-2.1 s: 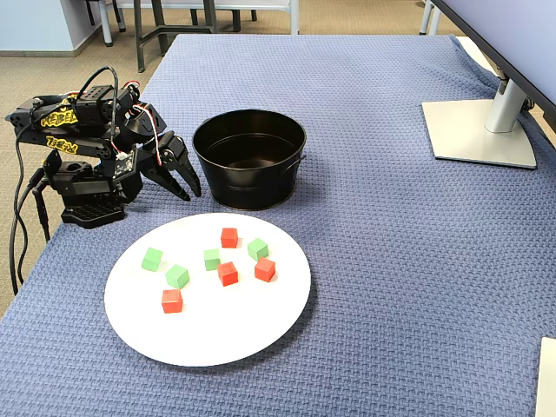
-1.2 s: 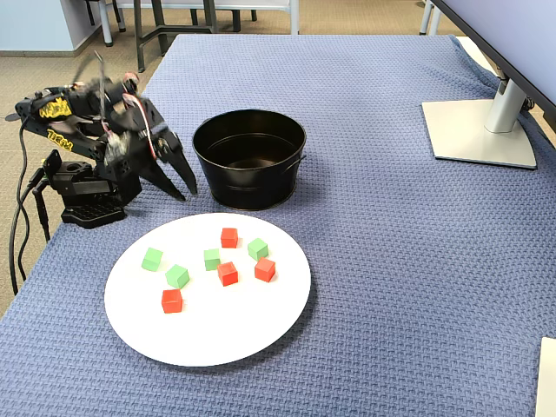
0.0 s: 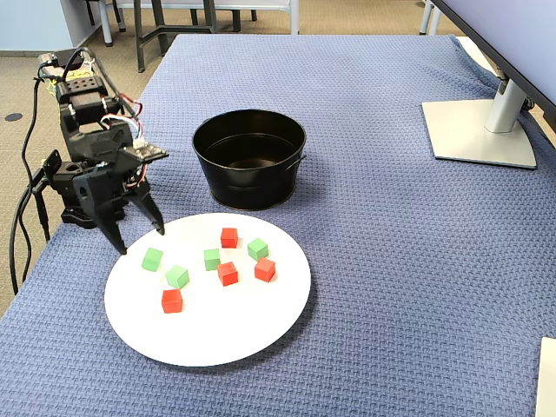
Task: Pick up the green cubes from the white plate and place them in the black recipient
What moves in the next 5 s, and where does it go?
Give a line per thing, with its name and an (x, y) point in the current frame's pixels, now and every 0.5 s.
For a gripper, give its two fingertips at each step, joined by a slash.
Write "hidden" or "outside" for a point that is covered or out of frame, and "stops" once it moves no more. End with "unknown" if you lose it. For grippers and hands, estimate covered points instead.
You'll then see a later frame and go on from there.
green cube: (152, 259) (152, 259) (152, 259) (152, 259) (152, 262) (156, 260) (183, 192) (220, 142) hidden hidden hidden
gripper: (130, 257)/(156, 246) (126, 248)/(144, 231) (138, 259)/(153, 239) (142, 272)/(156, 253) (145, 280)/(154, 269) (151, 280)/(153, 278) (176, 195)/(179, 194) (221, 145)/(230, 139) (220, 182)/(237, 173) (186, 243)/(198, 248) (178, 252)/(197, 255)

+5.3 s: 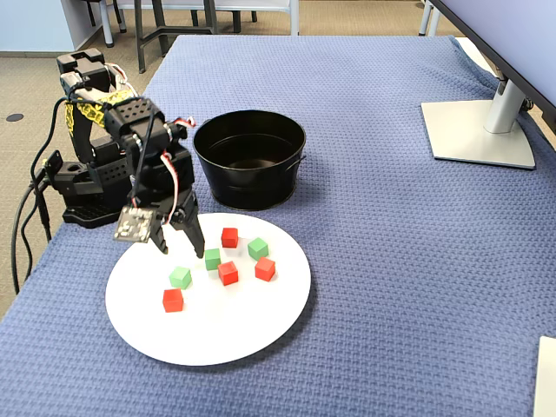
green cube: (179, 278) (179, 278) (173, 278) (187, 228) (218, 161) (250, 163) stops
gripper: (170, 257)/(189, 260) (164, 273)/(183, 276) (167, 279)/(172, 280) (168, 251)/(172, 251) (224, 147)/(227, 146) (237, 147)/(261, 138) (193, 242)/(226, 233) (187, 264)/(213, 258) (196, 268)/(217, 264) (205, 266)/(224, 263) (206, 267)/(209, 266)

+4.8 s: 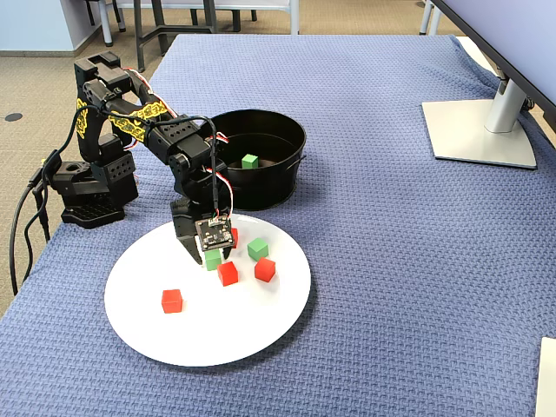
green cube: (212, 259) (210, 215) (226, 157) (250, 169) (247, 170) (247, 170) hidden hidden hidden (247, 170) (236, 169)
green cube: (258, 249) (258, 249) (258, 249) (258, 249) (258, 249) (258, 249) (258, 249) (258, 249) (252, 206) (243, 134) (264, 156)
gripper: (206, 266)/(217, 264) (206, 237)/(209, 236) (229, 137)/(232, 135) (238, 143)/(272, 124) (225, 235)/(250, 224) (240, 251)/(261, 241) (249, 249)/(266, 238) (252, 259)/(268, 248) (253, 259)/(255, 258) (242, 146)/(245, 144) (245, 117)/(265, 102)

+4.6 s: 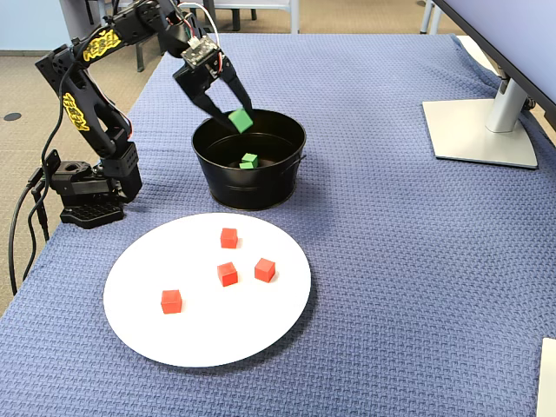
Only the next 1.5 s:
green cube: (247, 170) (233, 169) stops
green cube: (241, 120) (270, 165) stops
gripper: (242, 131)/(245, 129) (241, 111)/(254, 100) (189, 153)/(189, 153) (185, 207)/(185, 207)

